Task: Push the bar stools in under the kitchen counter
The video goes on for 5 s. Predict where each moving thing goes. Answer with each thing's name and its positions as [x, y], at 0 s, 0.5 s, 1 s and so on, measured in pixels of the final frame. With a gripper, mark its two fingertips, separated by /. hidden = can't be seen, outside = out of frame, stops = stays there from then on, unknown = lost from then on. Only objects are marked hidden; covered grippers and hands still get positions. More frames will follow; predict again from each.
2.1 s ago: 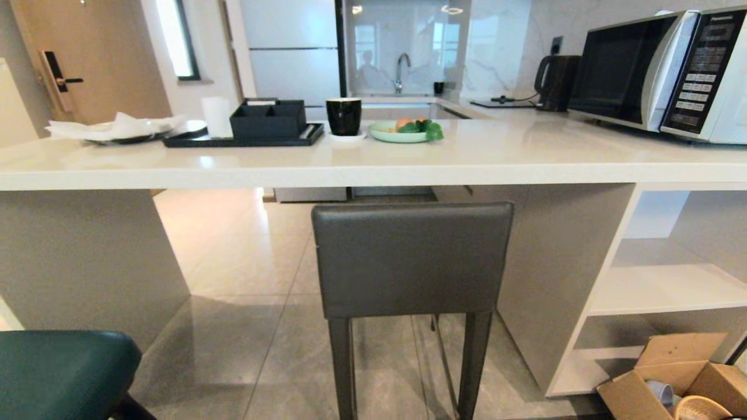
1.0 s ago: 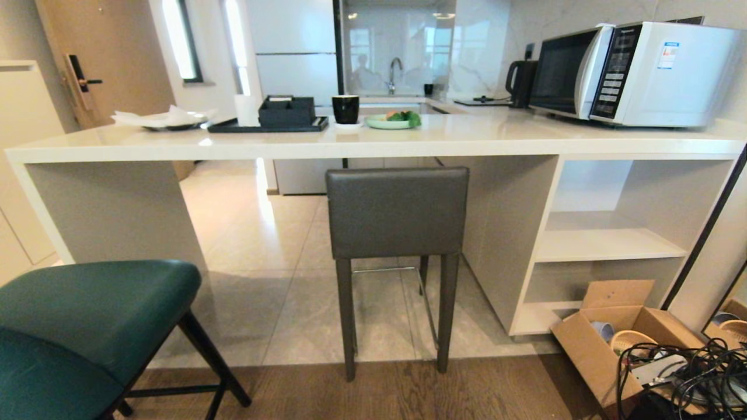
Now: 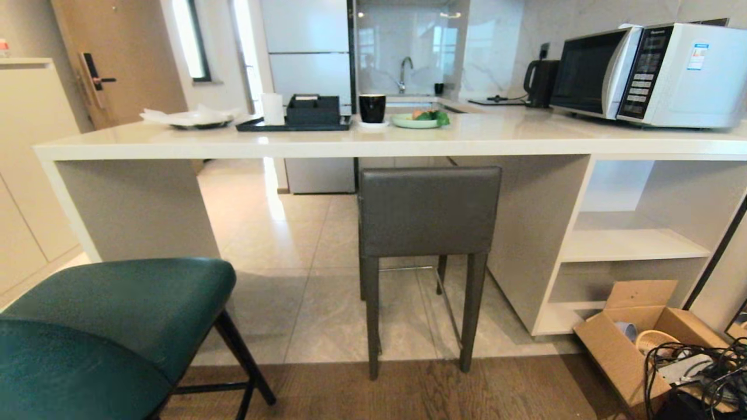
teal bar stool: [120, 338] [145, 342] [169, 345] [175, 340] [181, 334] [218, 333] [259, 332] [310, 331] [349, 331] [370, 330] [370, 330]
robot's left gripper: outside outside outside outside outside outside outside outside outside outside [16, 385]/[18, 385]

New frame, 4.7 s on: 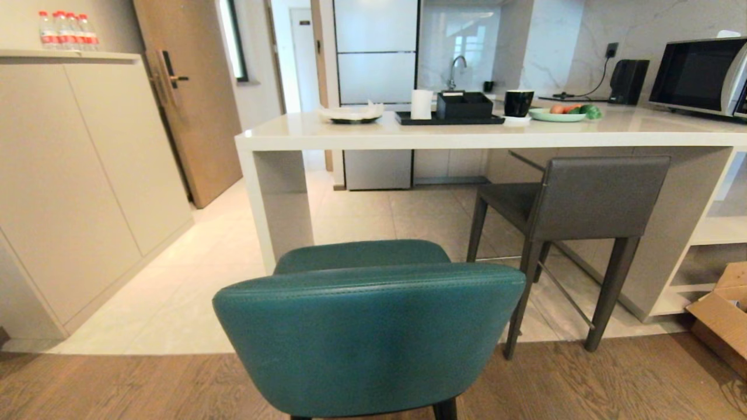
teal bar stool: [370, 330] [370, 330] [370, 330] [370, 329] [372, 318] [376, 307] [394, 294] [395, 289] [397, 284] stops
robot's left gripper: outside [86, 320]/[89, 320] [188, 284]/[190, 284] [224, 296]/[225, 296] [262, 290]/[263, 290] [273, 285]/[275, 285] [290, 250]/[292, 250] [288, 273]/[290, 273] [305, 254]/[307, 255] [311, 237]/[313, 237] [283, 252]/[284, 252]
robot's right gripper: outside outside [595, 231]/[596, 231] [519, 258]/[520, 258] [496, 240]/[497, 240] [488, 238]/[489, 238] [487, 248]/[488, 248] [475, 232]/[476, 232] [483, 227]/[484, 227] [487, 229]/[488, 229] [539, 220]/[540, 220]

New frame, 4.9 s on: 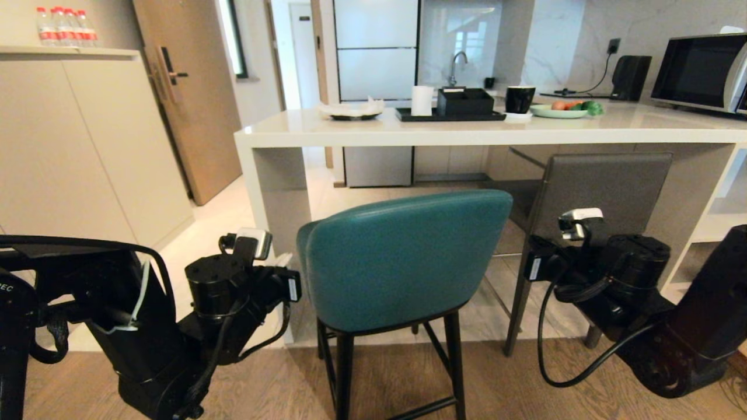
teal bar stool: [402, 281] [402, 281] [402, 281] [403, 277] [399, 271] [395, 270] [403, 270] [407, 271] [410, 280] [418, 302] [424, 317]
robot's left gripper: [287, 246]/[288, 246] [283, 257]/[285, 257] [297, 256]/[298, 256] [312, 248]/[314, 248] [309, 232]/[311, 232] [305, 235]/[306, 235] [311, 223]/[312, 223] [273, 248]/[274, 248] [237, 256]/[239, 256] [232, 256]/[234, 256] [241, 268]/[243, 268]
robot's right gripper: [530, 222]/[531, 221] [537, 200]/[538, 200] [502, 199]/[502, 199] [480, 209]/[481, 209] [470, 218]/[471, 218] [472, 216]/[473, 216] [494, 219]/[495, 219] [516, 216]/[517, 216] [574, 222]/[575, 222] [589, 225]/[590, 225] [576, 244]/[577, 244]

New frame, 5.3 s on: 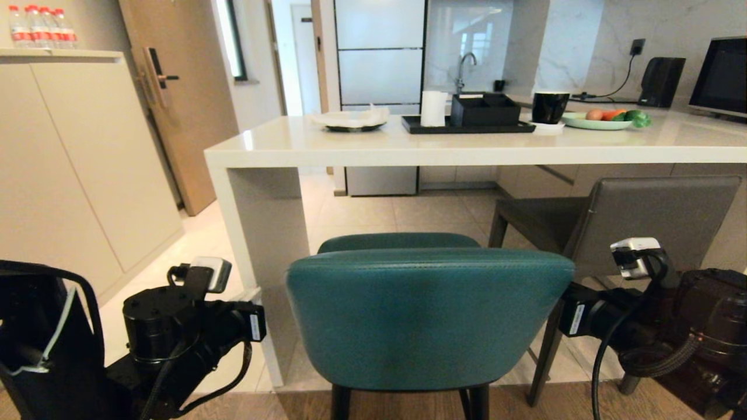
teal bar stool: [424, 317] [420, 314] [419, 311] [414, 308] [413, 308] [406, 300] [399, 289] [396, 276] [391, 261] [388, 248] [388, 244]
robot's left gripper: [254, 279]/[256, 280] [280, 260]/[281, 260] [290, 258]/[292, 258] [268, 270]/[270, 270] [285, 260]/[287, 260] [290, 251]/[292, 251] [290, 240]/[291, 241] [293, 223]/[295, 223] [298, 207]/[299, 207] [303, 194]/[304, 194] [302, 193]/[304, 193]
robot's right gripper: [550, 262]/[551, 262] [536, 257]/[537, 257] [529, 250]/[530, 250] [522, 250]/[523, 250] [521, 251]/[522, 251] [507, 247]/[508, 247] [486, 236]/[487, 236] [483, 220]/[484, 220] [471, 196]/[471, 196] [459, 183]/[460, 183] [461, 176]/[462, 177]

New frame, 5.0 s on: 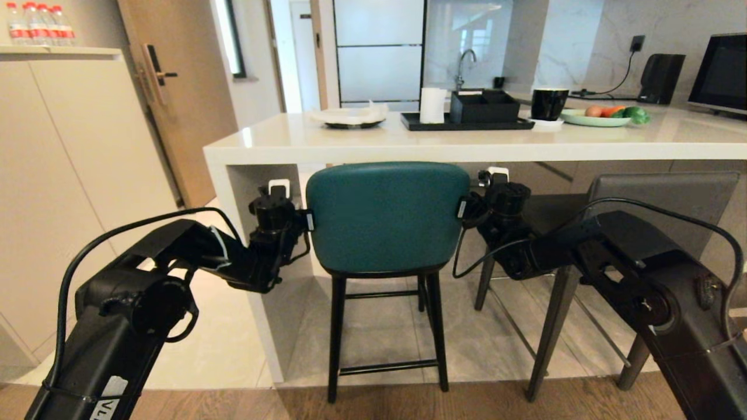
robot's left gripper: [302, 193]/[304, 193] [280, 187]/[281, 186] [251, 200]/[253, 200] [113, 206]/[115, 206] outside outside outside outside stops
robot's right gripper: [461, 176]/[462, 177] [478, 186]/[479, 186] [550, 167]/[551, 167] outside outside outside outside outside outside stops

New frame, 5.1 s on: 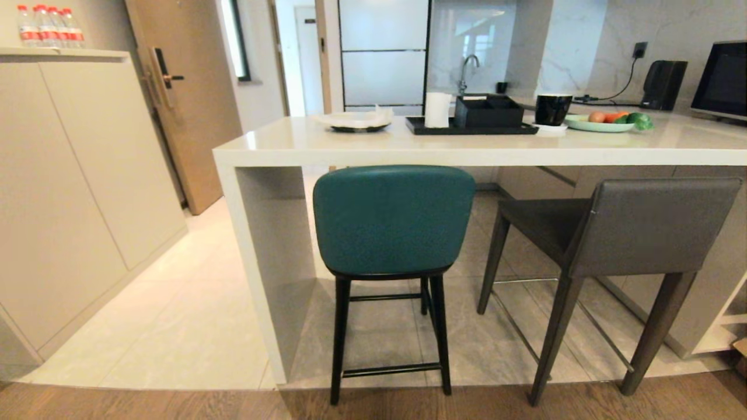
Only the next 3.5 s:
teal bar stool: [392, 245] [357, 246] [319, 246] [288, 246] [280, 257] [271, 268] [273, 277] [274, 286]

